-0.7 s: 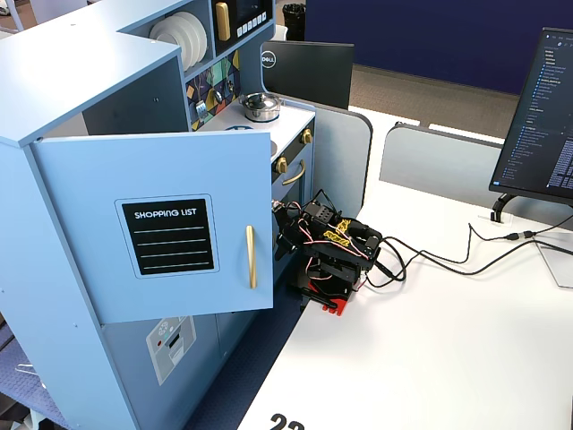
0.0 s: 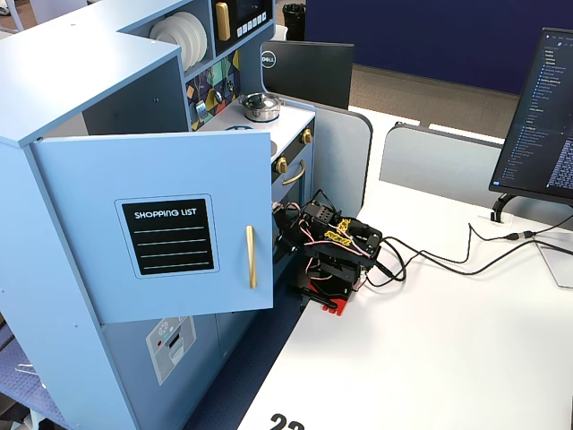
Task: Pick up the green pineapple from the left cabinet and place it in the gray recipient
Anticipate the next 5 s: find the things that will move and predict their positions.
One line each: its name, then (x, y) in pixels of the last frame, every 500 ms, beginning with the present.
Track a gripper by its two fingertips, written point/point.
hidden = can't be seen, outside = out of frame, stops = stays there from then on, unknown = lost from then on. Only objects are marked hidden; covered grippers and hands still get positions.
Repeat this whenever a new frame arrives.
black robot gripper: (268, 264)/(265, 262) (246, 256)/(246, 244) (225, 244)/(226, 230) (204, 231)/(207, 217) (183, 218)/(187, 204) (211, 179)/(218, 168) (239, 141)/(248, 131) (239, 147)/(249, 134) (238, 152)/(249, 138) (247, 186)/(254, 174) (268, 261)/(265, 258)

